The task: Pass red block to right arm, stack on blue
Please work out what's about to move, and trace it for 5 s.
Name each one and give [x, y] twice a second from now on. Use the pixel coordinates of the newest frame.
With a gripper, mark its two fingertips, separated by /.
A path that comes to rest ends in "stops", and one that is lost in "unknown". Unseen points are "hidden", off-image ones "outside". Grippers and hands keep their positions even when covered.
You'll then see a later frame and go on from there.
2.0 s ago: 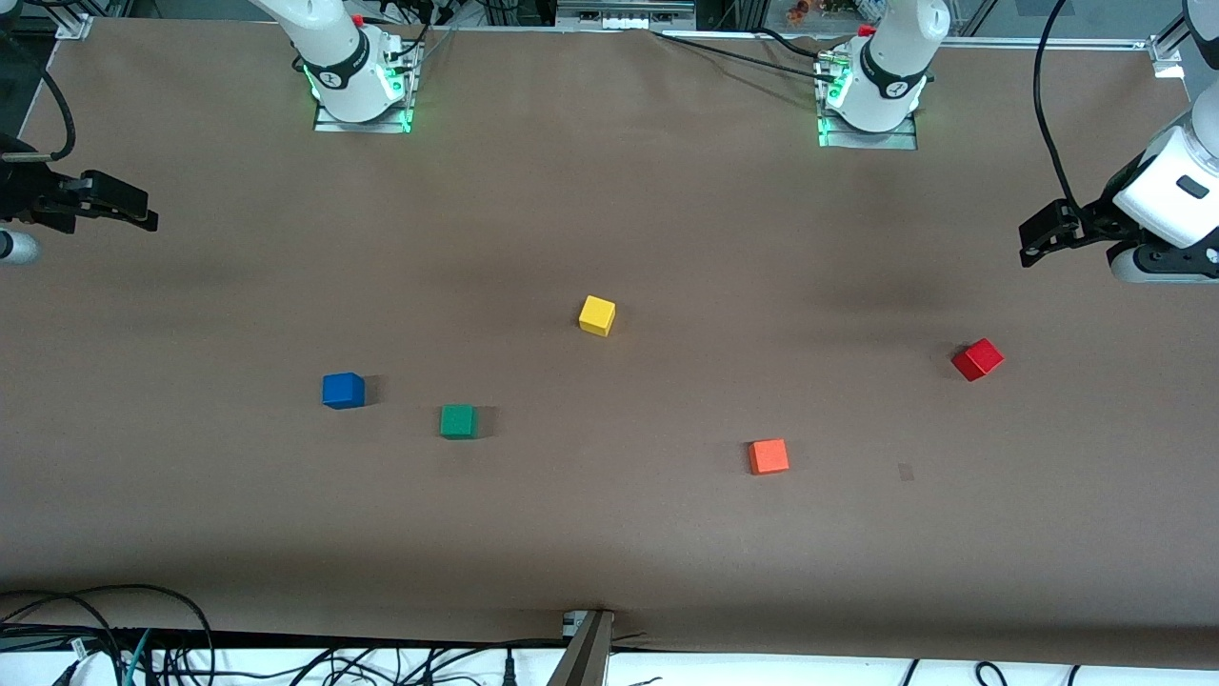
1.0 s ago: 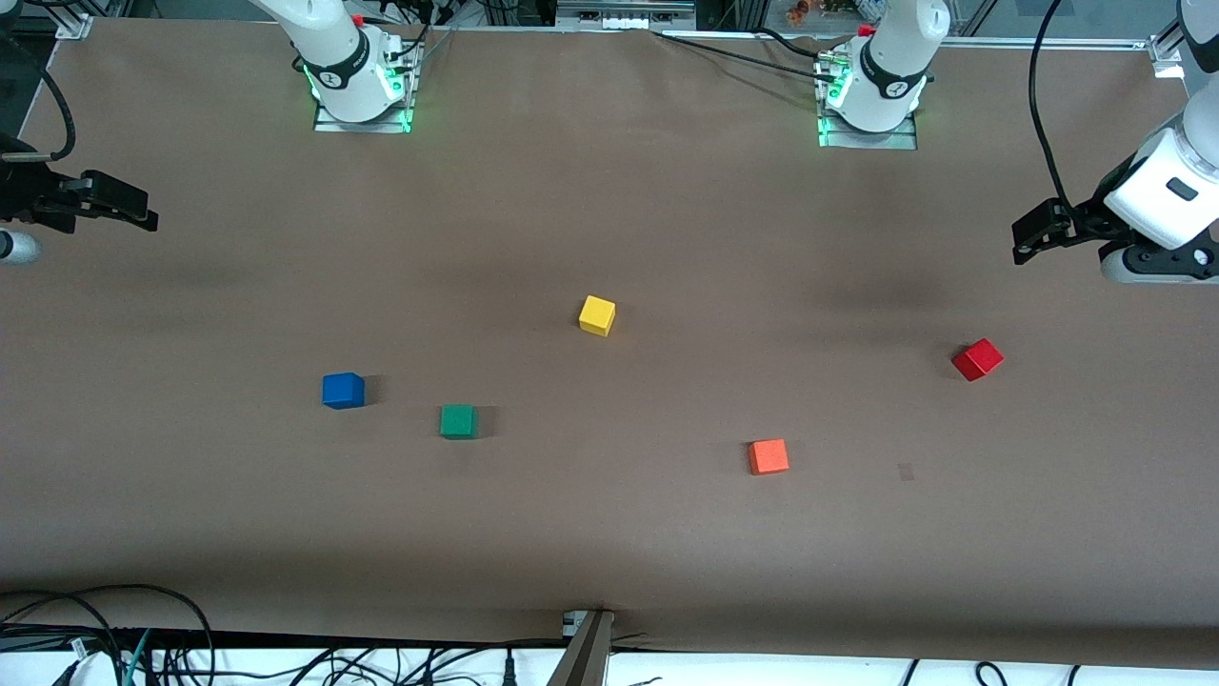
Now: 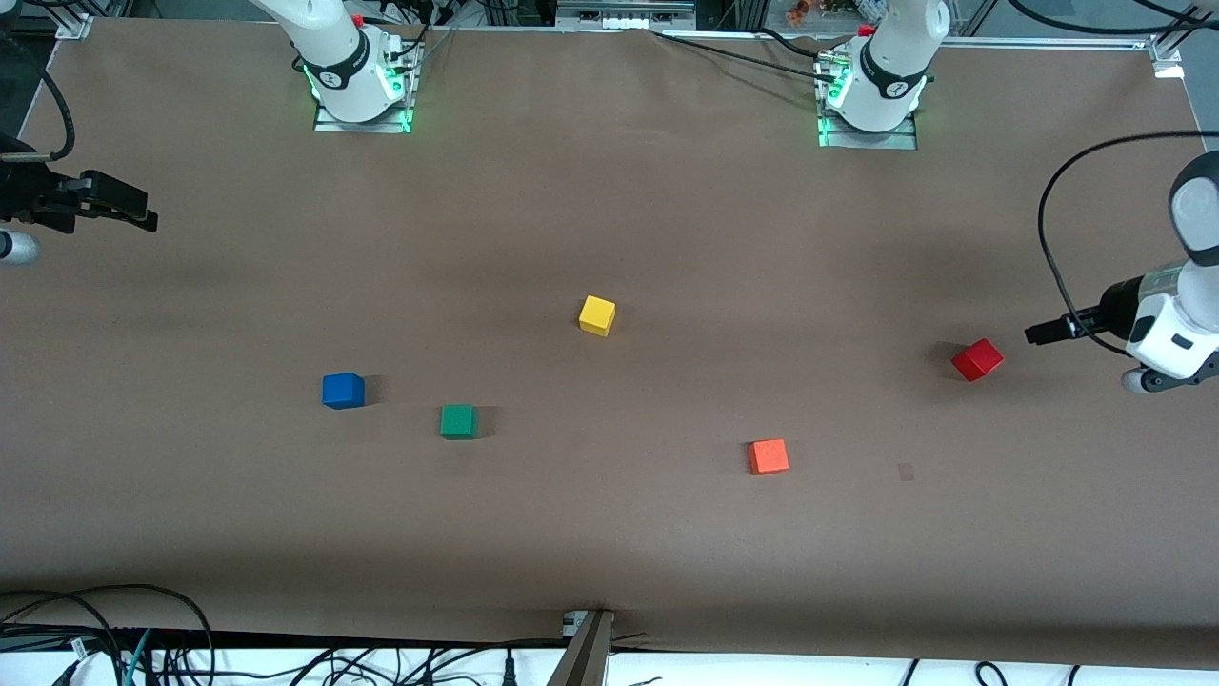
red block: [977, 358] [977, 358] [977, 360] [977, 361] [979, 364] [970, 363] [926, 350] [858, 340] [789, 330] [724, 324] [666, 333]
robot's left gripper: [1029, 335]/[1083, 320] [982, 356]/[1026, 339] [952, 369]/[992, 351] [955, 370]/[982, 358] [964, 374]/[991, 368] [949, 365]/[974, 364] [910, 349]/[928, 356] [853, 332]/[867, 353] [790, 319]/[796, 351] [715, 299]/[715, 341] [657, 317]/[658, 358]
robot's right gripper: [76, 226]/[152, 224] [76, 226]/[152, 224] [76, 226]/[152, 224] [77, 227]/[153, 225] [79, 228]/[154, 226] [79, 235]/[154, 234] [83, 242]/[158, 240] [143, 264]/[215, 257] [261, 279]/[317, 266] [394, 303]/[421, 295] [447, 319]/[451, 316]

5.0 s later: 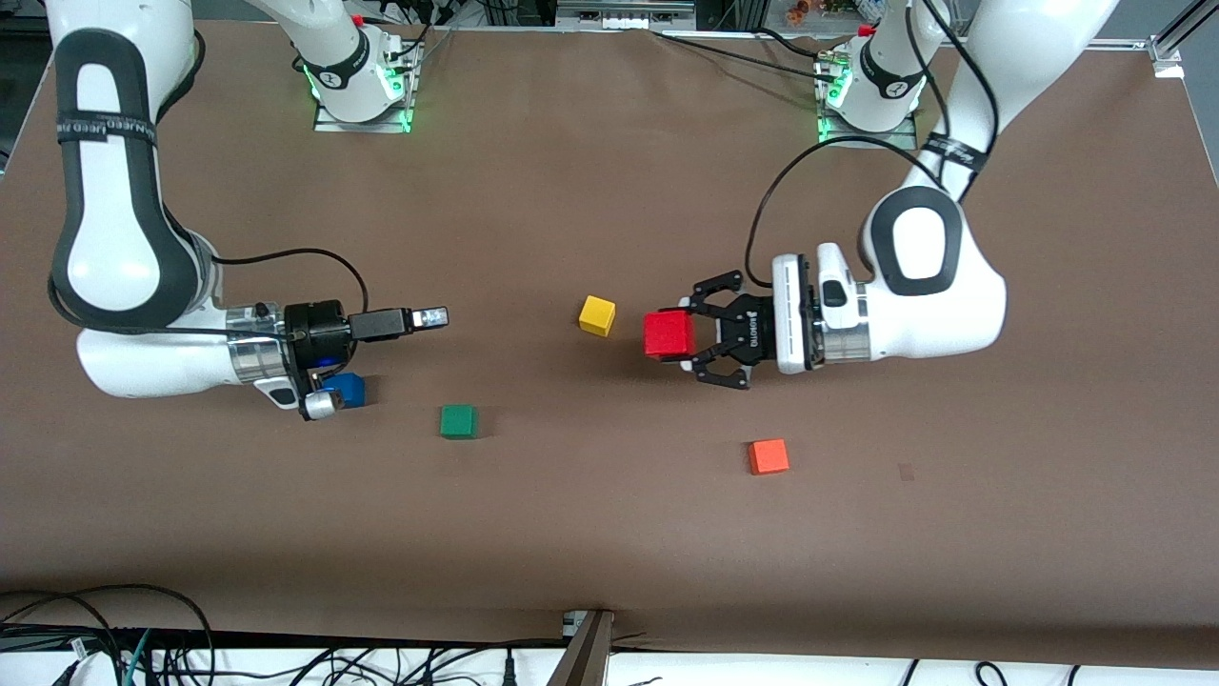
red block: [668, 333] [617, 330] [600, 341] [578, 338] [573, 340] [569, 343] [564, 346] [496, 362] [418, 380] [373, 387] [341, 390]
robot's left gripper: [659, 316]/[660, 358] [605, 314]/[608, 355] [590, 327]/[594, 367] [568, 322]/[573, 362] [566, 321]/[571, 361] [567, 323]/[571, 363] [575, 315]/[583, 380] [621, 322]/[628, 394] [711, 304]/[705, 374] [784, 286]/[782, 343] [855, 259]/[880, 313]
robot's right gripper: [445, 318]/[450, 315] [494, 327]/[486, 319] [541, 328]/[538, 318] [578, 330]/[580, 320] [588, 333]/[590, 324] [591, 333]/[592, 326] [582, 340]/[583, 334] [524, 357]/[530, 349] [425, 377]/[443, 365] [346, 389]/[375, 380] [310, 390]/[344, 385]

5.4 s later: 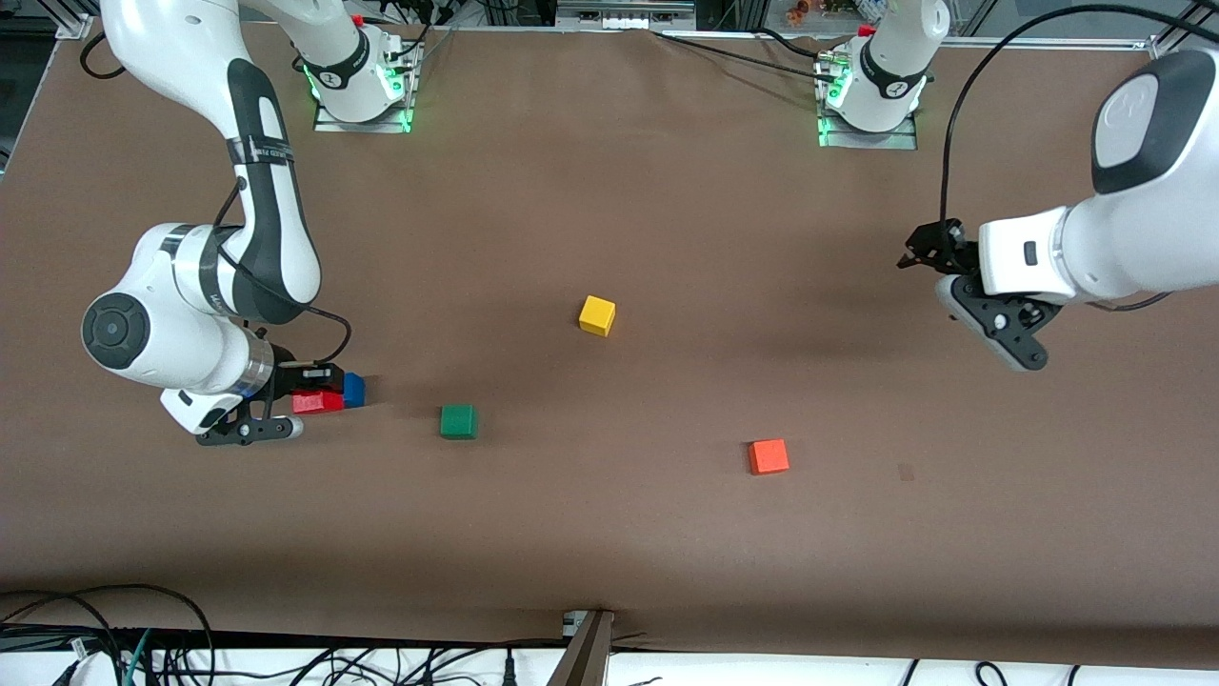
robot's left gripper: [905, 262]/[953, 309] [961, 252]/[1031, 276] [1004, 251]/[1081, 258] [1015, 244]/[1095, 249] [1019, 244]/[1100, 249] stops
robot's right gripper: [305, 391]/[338, 388] [301, 395]/[334, 393] [310, 393]/[342, 391] [313, 384]/[344, 382] [308, 379]/[340, 376] [314, 378]/[346, 375] [315, 379]/[347, 376] [315, 379]/[347, 376] [315, 380]/[347, 376] [299, 382]/[353, 376] [270, 373]/[326, 367]

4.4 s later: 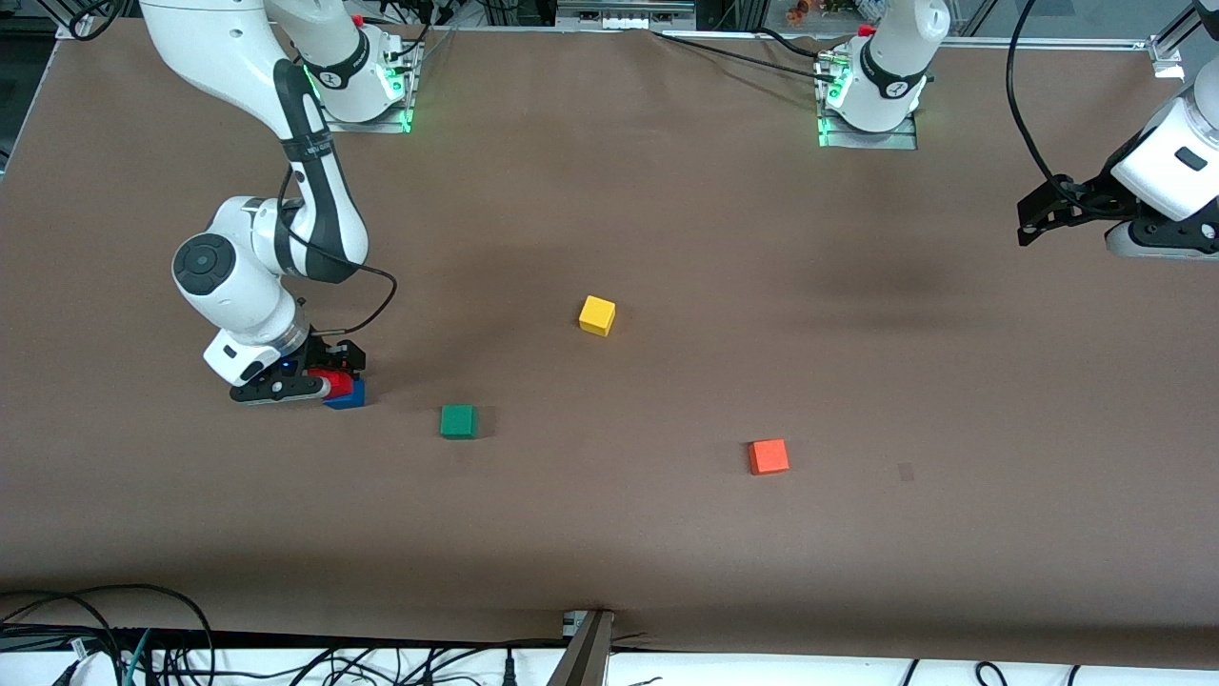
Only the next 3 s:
robot's right gripper: [301, 382]/[353, 377] [275, 375]/[331, 369] [216, 347]/[278, 341] [178, 312]/[243, 304] [93, 256]/[166, 245] [50, 194]/[128, 185] [60, 189]/[136, 182]

